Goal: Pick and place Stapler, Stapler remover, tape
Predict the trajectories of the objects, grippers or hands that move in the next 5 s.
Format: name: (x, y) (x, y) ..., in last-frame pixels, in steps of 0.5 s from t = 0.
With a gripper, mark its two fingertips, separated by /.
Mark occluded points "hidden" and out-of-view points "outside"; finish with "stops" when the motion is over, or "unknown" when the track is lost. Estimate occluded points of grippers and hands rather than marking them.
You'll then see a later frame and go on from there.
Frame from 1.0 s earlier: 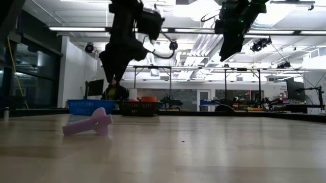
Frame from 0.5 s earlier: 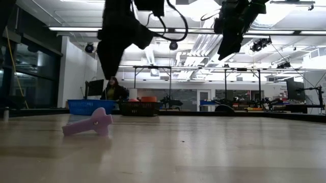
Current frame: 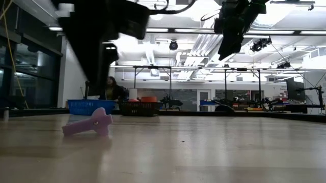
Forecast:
pink staple remover: (90, 124) (90, 124) (90, 124) (91, 123) (99, 118) (110, 109) (121, 100) (114, 95) (103, 88) (91, 92) hidden
robot's left gripper: (108, 87)/(102, 78) (88, 106)/(71, 101) (102, 127)/(93, 131) (104, 126)/(102, 128) (111, 126)/(112, 127) (122, 116)/(125, 118) (121, 101)/(125, 102) (115, 98)/(120, 99) (102, 91)/(107, 92) (89, 93)/(93, 94) (81, 100)/(87, 101)
robot's right gripper: (219, 54)/(220, 60) (219, 54)/(220, 60) (219, 54)/(220, 60) (218, 54)/(219, 59) (219, 54)/(219, 60) (218, 54)/(219, 60) (219, 54)/(219, 60) (218, 54)/(219, 60) (214, 54)/(215, 58) (212, 55)/(215, 58) (210, 53)/(213, 57)

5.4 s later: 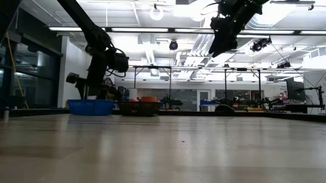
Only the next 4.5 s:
robot's left gripper: (83, 100)/(94, 103) (101, 91)/(112, 94) (130, 82)/(140, 83) (153, 77)/(165, 75) (143, 69)/(153, 60) (101, 64)/(105, 51) (88, 66)/(90, 53) (83, 57)/(86, 45) stops
robot's right gripper: (210, 53)/(213, 57) (210, 54)/(213, 57) (213, 55)/(216, 59) (222, 46)/(223, 51) (243, 34)/(244, 44) (251, 17)/(248, 32) (248, 25)/(244, 40) (245, 33)/(244, 47) (243, 36)/(241, 48) (248, 58)/(246, 68)

